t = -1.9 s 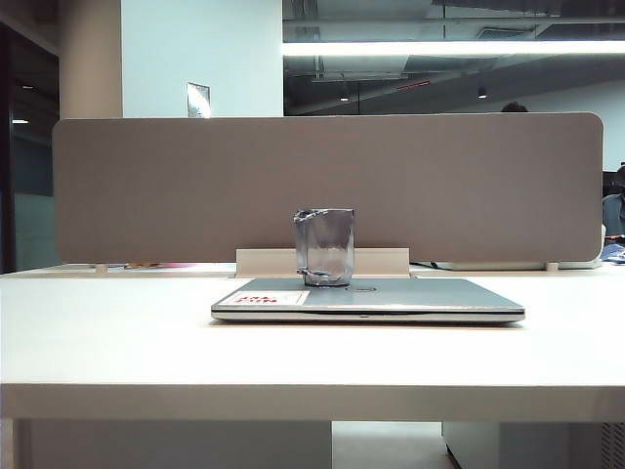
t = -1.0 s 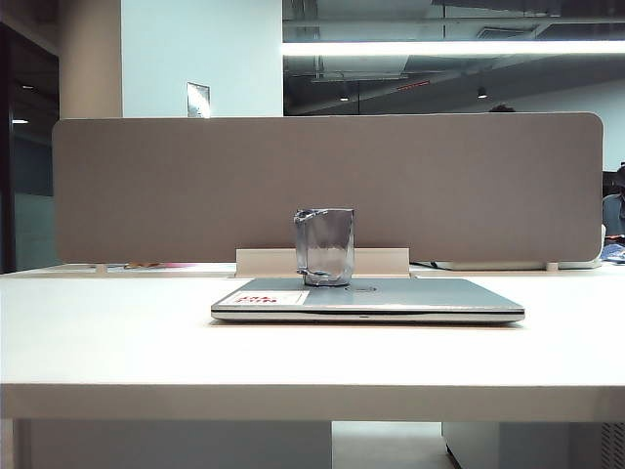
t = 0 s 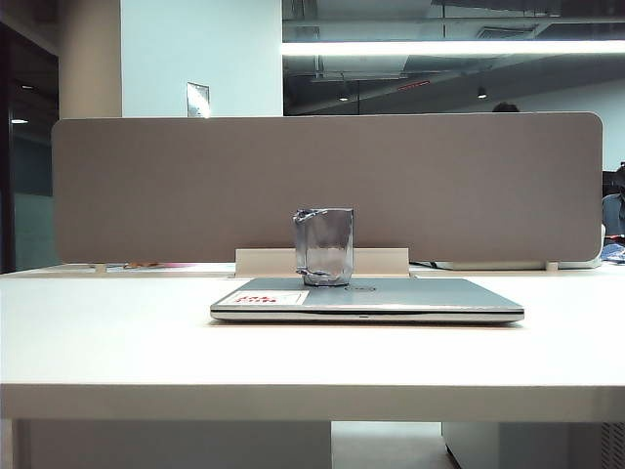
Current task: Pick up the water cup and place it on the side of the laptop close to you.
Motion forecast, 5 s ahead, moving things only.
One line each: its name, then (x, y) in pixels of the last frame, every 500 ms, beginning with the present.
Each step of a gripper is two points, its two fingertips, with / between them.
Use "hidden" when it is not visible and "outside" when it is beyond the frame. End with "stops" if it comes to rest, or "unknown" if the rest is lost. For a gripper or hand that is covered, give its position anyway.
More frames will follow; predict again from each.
robot's left gripper: outside (8, 69)/(8, 69) (107, 117)/(107, 117) (185, 168)/(188, 166) (225, 191)/(228, 190) (258, 201)/(262, 198) (267, 218)/(273, 212) (289, 245)/(297, 240) (306, 246)/(315, 243) (332, 240)/(336, 238) (337, 238)/(340, 237)

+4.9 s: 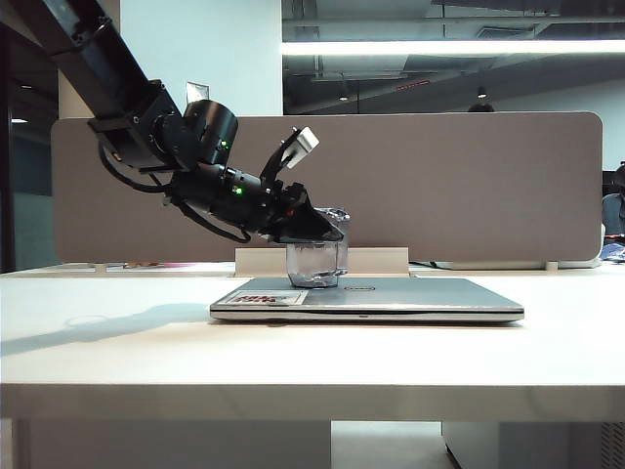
clear plastic cup with handle: (316, 247) (323, 247) (328, 244) (336, 229) (360, 205) (370, 207) (361, 222) (360, 260) (358, 281) (346, 280) (348, 286)
robot's left gripper: (338, 238)/(341, 237) (350, 242)/(353, 242) (359, 241)/(360, 241) (353, 220)/(354, 220) (391, 194)/(391, 194) (412, 214)/(413, 214) (421, 194)/(422, 193) (423, 261)/(425, 261) (424, 265)/(425, 265) (405, 265)/(406, 265) (405, 270)/(419, 267)

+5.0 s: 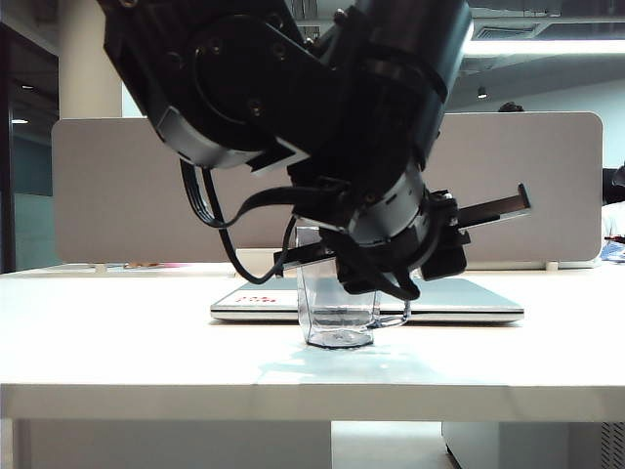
robot's left gripper: (405, 270)/(419, 267) (415, 291)/(437, 290) (399, 271)/(422, 273) (321, 133)/(321, 133) (171, 83)/(171, 83) (51, 115)/(51, 115) outside outside outside outside outside

